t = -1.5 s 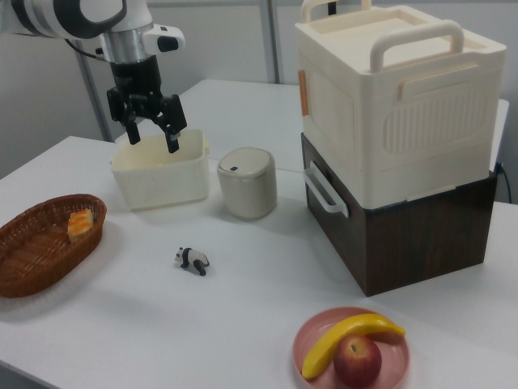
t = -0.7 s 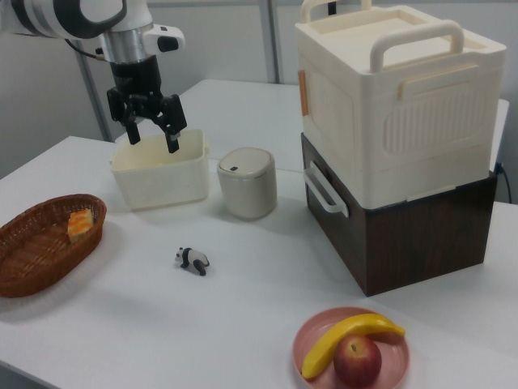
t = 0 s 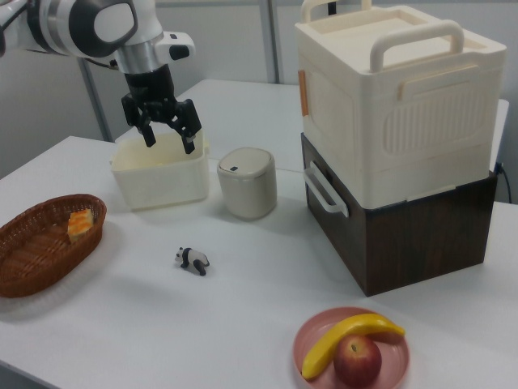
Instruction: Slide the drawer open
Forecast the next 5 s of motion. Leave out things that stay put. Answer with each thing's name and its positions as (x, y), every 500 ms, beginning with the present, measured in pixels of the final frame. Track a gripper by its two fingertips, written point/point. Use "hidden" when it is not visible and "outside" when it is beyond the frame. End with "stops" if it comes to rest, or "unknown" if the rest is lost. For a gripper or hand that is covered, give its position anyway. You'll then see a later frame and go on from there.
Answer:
black two-finger gripper: (151, 145)/(190, 152) (194, 160)/(234, 158) (237, 175)/(278, 163) (274, 188)/(316, 169) (279, 196)/(320, 177) (283, 200)/(323, 181) (287, 202)/(327, 182) (286, 204)/(327, 184) (285, 206)/(325, 187) (284, 209)/(323, 190) (285, 209)/(324, 191)

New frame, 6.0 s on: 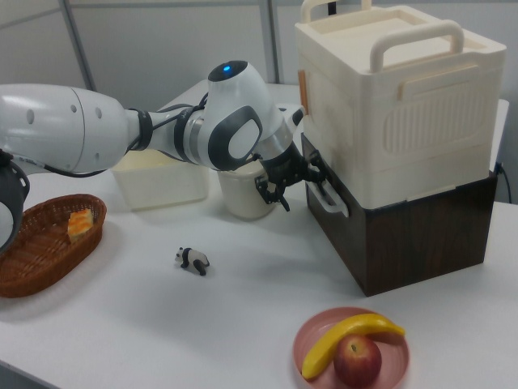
wooden drawer with white handle: (377, 176) (377, 176) (377, 176) (376, 176) (375, 177) (373, 177) (371, 178) (367, 179) (363, 180) (360, 181) (356, 182)
black two-finger gripper: (288, 210)/(325, 194) (295, 206)/(324, 194) (300, 203)/(323, 194) (305, 201)/(321, 193) (308, 199)/(319, 193) (308, 199)/(318, 193) (306, 201)/(315, 196) (302, 201)/(312, 197) (296, 200)/(306, 196) (293, 200)/(302, 196) (290, 200)/(299, 196)

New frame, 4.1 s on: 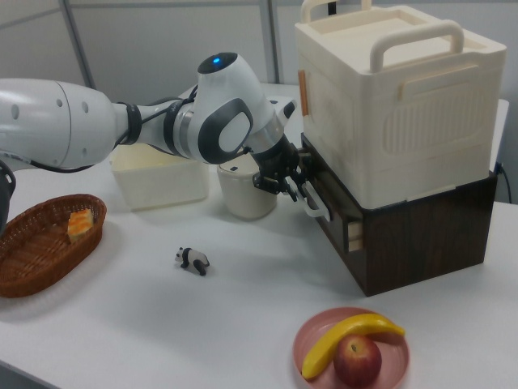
wooden drawer with white handle: (362, 181) (359, 181) (355, 182) (345, 185) (337, 188) (331, 190) stops
black two-finger gripper: (295, 200)/(305, 196) (292, 200)/(302, 196) (288, 201)/(297, 197) (277, 204)/(286, 200) (268, 206)/(276, 203) (261, 207)/(270, 204) (234, 193)/(252, 187) (207, 178)/(233, 171) (180, 164)/(215, 155) (165, 155)/(199, 154) (150, 145)/(183, 153)

